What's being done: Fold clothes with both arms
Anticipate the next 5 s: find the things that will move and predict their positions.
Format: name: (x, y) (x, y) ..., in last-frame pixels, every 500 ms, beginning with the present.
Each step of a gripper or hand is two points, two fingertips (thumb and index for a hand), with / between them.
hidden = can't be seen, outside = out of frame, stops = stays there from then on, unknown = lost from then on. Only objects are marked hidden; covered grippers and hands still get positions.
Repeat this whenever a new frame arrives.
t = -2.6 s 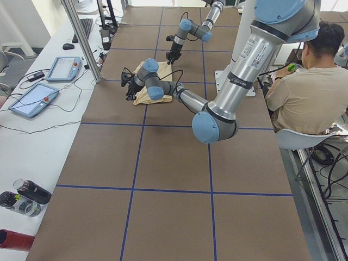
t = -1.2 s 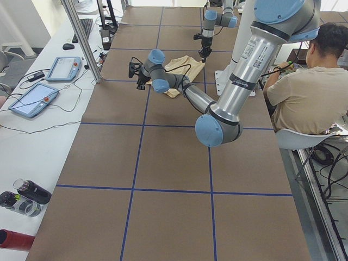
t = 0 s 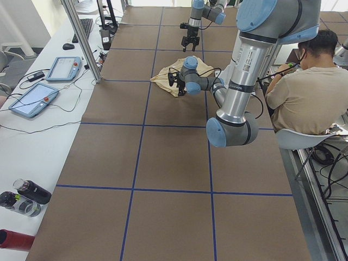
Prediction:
pale yellow garment: (182, 76) (182, 76) (182, 76) (180, 76) (177, 78) (174, 80) (169, 82) (163, 85) stops
robot's left gripper: (179, 95)/(178, 88) (178, 95)/(177, 88) (177, 96)/(175, 89) (177, 97)/(176, 91) (176, 95)/(176, 93) (164, 95)/(164, 94) (144, 95)/(144, 94) (134, 94)/(134, 94) (136, 96)/(136, 90) (138, 98)/(139, 91) (138, 97)/(139, 91)
robot's right gripper: (184, 52)/(193, 51) (180, 53)/(189, 52) (179, 52)/(187, 52) (176, 50)/(185, 50) (176, 50)/(184, 50) (175, 50)/(184, 50) (174, 49)/(183, 49) (173, 50)/(182, 50) (180, 64)/(188, 62) (186, 72)/(195, 71) (184, 75)/(192, 74)

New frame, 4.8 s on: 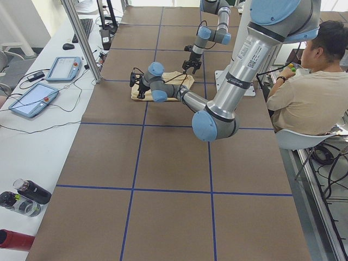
pale yellow garment: (162, 86) (162, 86) (162, 86) (163, 86) (164, 86) (165, 85) (167, 84) (167, 84) (167, 84) (169, 84) (170, 84)
hand on the left: (295, 72)/(291, 67) (294, 76)/(291, 72) (293, 80)/(290, 76) (289, 82)/(285, 77) (284, 84)/(281, 78) (282, 86)/(278, 81) (282, 89)/(278, 84) (282, 88)/(278, 83) stops
robot's left gripper: (138, 97)/(139, 91) (138, 98)/(139, 91) (138, 98)/(139, 91) (138, 98)/(139, 91) (142, 99)/(143, 92) (169, 93)/(167, 85) (190, 95)/(187, 89) (195, 95)/(191, 89) (196, 94)/(194, 91) (197, 94)/(197, 94) (200, 92)/(200, 91)
robot's right gripper: (184, 74)/(193, 74) (184, 76)/(192, 75) (185, 76)/(191, 76) (188, 77)/(188, 77) (188, 73)/(188, 73) (191, 72)/(192, 72) (193, 72)/(193, 72) stops

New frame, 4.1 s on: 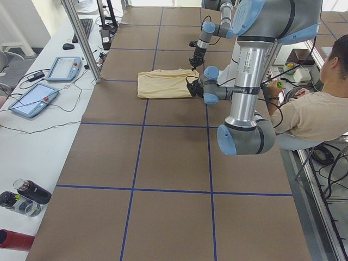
pale yellow garment: (167, 84) (169, 84) (171, 84) (172, 83) (170, 82) (166, 83) (164, 83) (161, 84) (158, 84) stops
robot's left gripper: (195, 94)/(195, 93) (198, 94)/(198, 94) (201, 90)/(201, 90) (203, 84)/(202, 84) (190, 80)/(190, 80) (172, 82)/(172, 82) (160, 84)/(160, 84) (154, 87)/(154, 87) (146, 91)/(145, 90) (134, 92)/(130, 86) (136, 91)/(129, 79)
robot's right gripper: (193, 71)/(193, 71) (193, 71)/(193, 71) (196, 69)/(196, 69) (198, 63)/(199, 63) (188, 60)/(188, 60) (172, 60)/(172, 60) (161, 63)/(162, 63) (156, 66)/(156, 66) (147, 69)/(148, 69) (131, 68)/(139, 68) (131, 62)/(141, 62)

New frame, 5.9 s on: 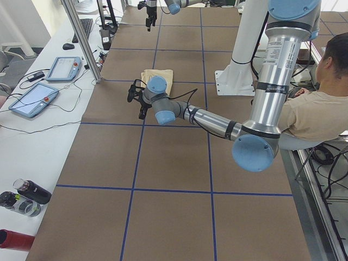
hand on the left: outside outside outside (285, 88)/(282, 82) (285, 88)/(282, 82) (290, 84)/(288, 78) (296, 79)/(294, 73) (300, 76)/(297, 71) (300, 79)/(297, 73) (300, 81)/(297, 76) (300, 81)/(297, 76)
robot's left gripper: (140, 116)/(144, 102) (143, 146)/(151, 131) (139, 170)/(148, 153) (147, 172)/(156, 155) (140, 169)/(149, 151) stops
robot's right gripper: (149, 31)/(154, 27) (163, 15)/(164, 9) (171, 5)/(171, 1) (174, 3)/outside (174, 3)/outside (174, 6)/(173, 1) stops

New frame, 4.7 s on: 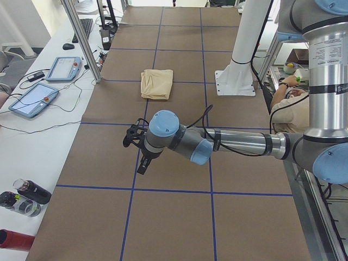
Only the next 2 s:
hand on the left: (300, 82)/(297, 77) (300, 81)/(298, 76) (301, 81)/(298, 75) (299, 79)/(295, 73) (295, 77)/(291, 71)
hand on the right: (292, 96)/(289, 94) (295, 89)/(292, 86) (298, 83)/(295, 79) (297, 78)/(294, 74) (294, 77)/(291, 73)

